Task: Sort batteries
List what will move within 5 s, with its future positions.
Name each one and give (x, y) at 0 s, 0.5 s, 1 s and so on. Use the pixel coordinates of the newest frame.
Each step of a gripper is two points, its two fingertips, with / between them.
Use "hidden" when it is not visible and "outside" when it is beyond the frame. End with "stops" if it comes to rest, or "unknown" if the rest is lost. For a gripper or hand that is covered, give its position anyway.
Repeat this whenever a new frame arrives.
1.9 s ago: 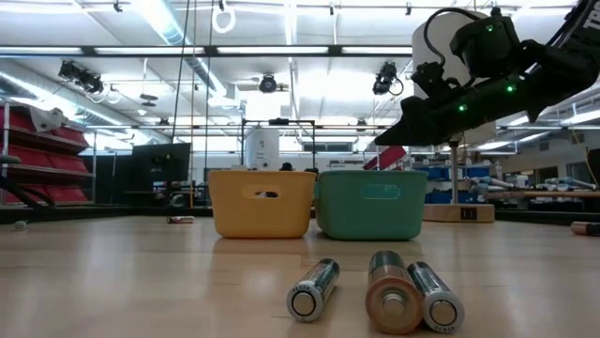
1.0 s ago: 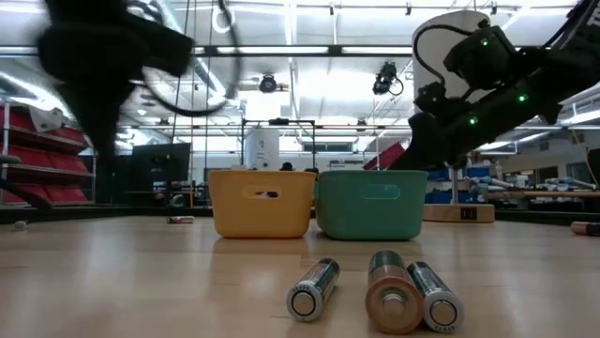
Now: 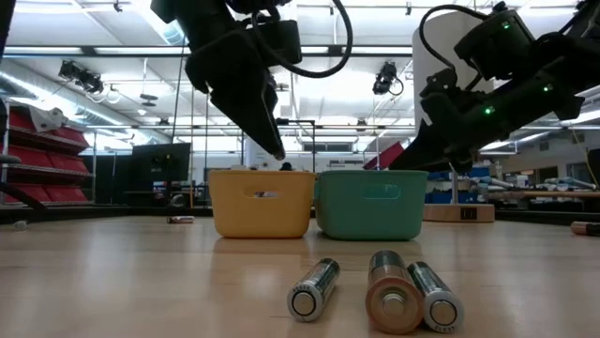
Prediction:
silver and black AA battery: (314, 289) (314, 289) (314, 289) (314, 289) (313, 289) (312, 288) (312, 289) (314, 289) (282, 276) (262, 269) hidden
robot's left gripper: (281, 154)/(276, 152) (302, 147)/(294, 144) (332, 126)/(327, 117) (334, 111)/(305, 90) (404, 112)/(393, 64) (378, 130)/(366, 53) (400, 204)/(414, 162) (381, 246)/(389, 273) (385, 252)/(395, 295) (380, 250)/(406, 274) (403, 289)/outside
robot's right gripper: (391, 169)/(396, 173) (393, 174)/(399, 177) (404, 188)/(411, 190) (420, 210)/(427, 214) (426, 216)/(433, 218) (429, 218)/(435, 219) (431, 220)/(436, 219) (432, 222)/(437, 221) stops

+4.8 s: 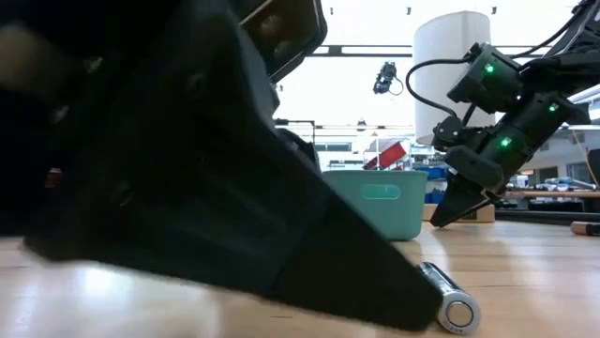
large copper and black battery: (393, 291) (392, 290) (358, 266) (332, 155) hidden hidden hidden hidden hidden hidden hidden
silver and black AA battery: hidden hidden (278, 273) (298, 273) (300, 272) (285, 272) (295, 273) (305, 273) stops
robot's left gripper: (393, 278)/outside (396, 298)/outside (380, 277)/(391, 322) (374, 150)/(386, 132) (306, 118)/(313, 107) (266, 184)/(273, 182) (263, 188)/(270, 189) (266, 181)/(274, 186) (271, 178)/(278, 183) (294, 147)/(301, 150) (298, 142)/(306, 143)
robot's right gripper: (434, 224)/(440, 224) (435, 224)/(440, 224) (435, 224)/(440, 225) (436, 225)/(441, 226) (441, 228)/(444, 227) (467, 215)/(471, 215) (522, 192)/(526, 191) (576, 216)/(582, 214) (581, 229)/(587, 226) (590, 232)/(597, 230) outside

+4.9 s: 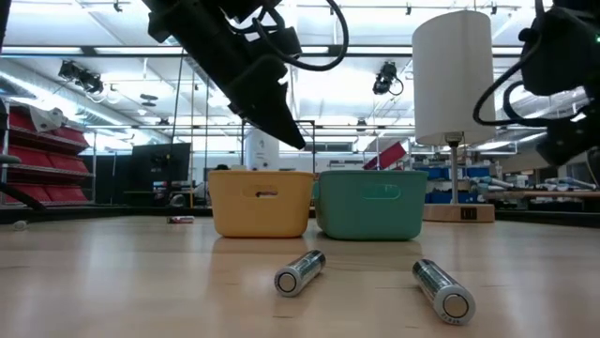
robot's left gripper: (295, 144)/(303, 146) (306, 134)/(317, 132) (307, 133)/(318, 131) (307, 133)/(318, 131) (308, 131)/(320, 128) (310, 129)/(322, 126) (313, 126)/(326, 122) (311, 128)/(324, 124) (310, 129)/(322, 127) (316, 121)/(328, 119) (320, 115)/(333, 112)

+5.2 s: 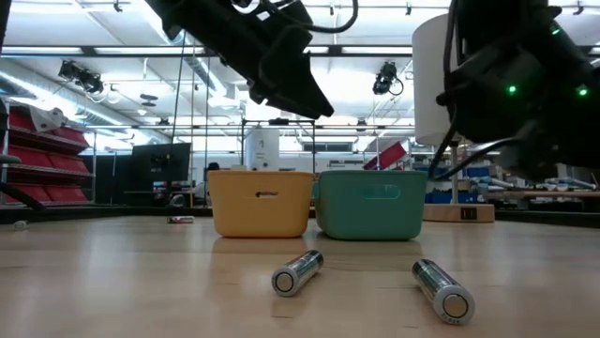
copper and black battery: hidden hidden hidden hidden hidden hidden hidden (345, 105) (279, 152) hidden hidden
robot's left gripper: (318, 117)/(331, 114) (310, 127)/(321, 126) (317, 118)/(330, 115) (309, 129)/(321, 128) (296, 141)/(305, 144) (285, 137)/(292, 141) (248, 96)/(250, 89) (249, 104)/(249, 88) (245, 100)/(247, 80) (236, 100)/(233, 79) (274, 84)/(271, 64)
robot's right gripper: outside outside outside outside outside outside (555, 193)/(551, 192) (343, 106)/(344, 108) (278, 155)/(279, 156) (279, 129)/(285, 137) (477, 114)/(461, 126)

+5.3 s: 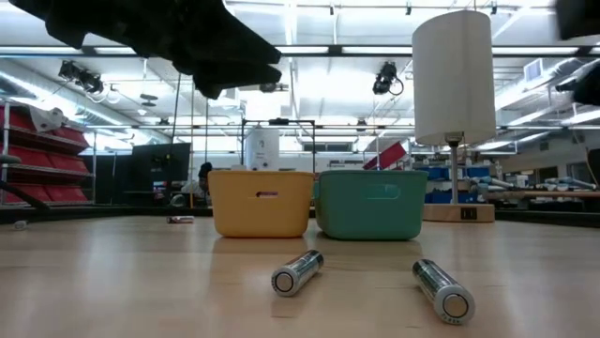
copper and black battery: hidden hidden hidden hidden hidden hidden (522, 198) (414, 147) hidden hidden hidden
robot's left gripper: (281, 77)/(281, 58) (289, 73)/(291, 56) (290, 72)/(292, 55) (290, 71)/(292, 54) (290, 71)/(292, 53) (292, 65)/(294, 46) (286, 75)/(290, 58) (273, 78)/(276, 61) (273, 77)/(276, 59) (271, 83)/(273, 67) (270, 86)/(272, 70)
robot's right gripper: outside outside outside outside outside outside outside/(593, 231) (395, 143)/(390, 144) (289, 109)/(289, 111) (277, 135)/(281, 139) (336, 102)/(333, 111)

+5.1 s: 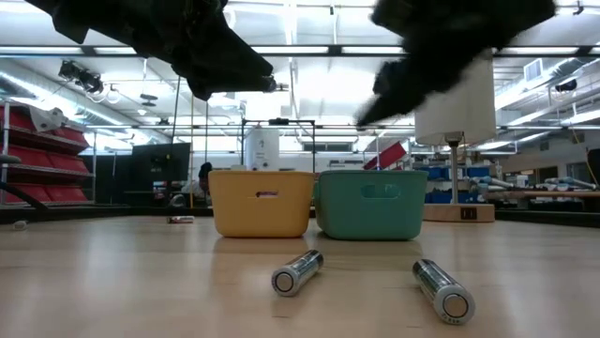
silver and black AA battery: hidden hidden hidden hidden hidden hidden hidden (598, 250) (551, 249) (507, 249) (486, 248)
robot's left gripper: (270, 86)/(272, 70) (270, 86)/(273, 71) (269, 86)/(274, 74) (268, 87)/(274, 75) (268, 87)/(274, 75) (268, 84)/(275, 72) (266, 89)/(273, 79) (253, 115)/(258, 110) (254, 121)/(259, 117) (263, 103)/(270, 96) (263, 103)/(270, 96)
robot's right gripper: (372, 115)/(362, 124) outside outside outside outside outside outside outside outside outside outside

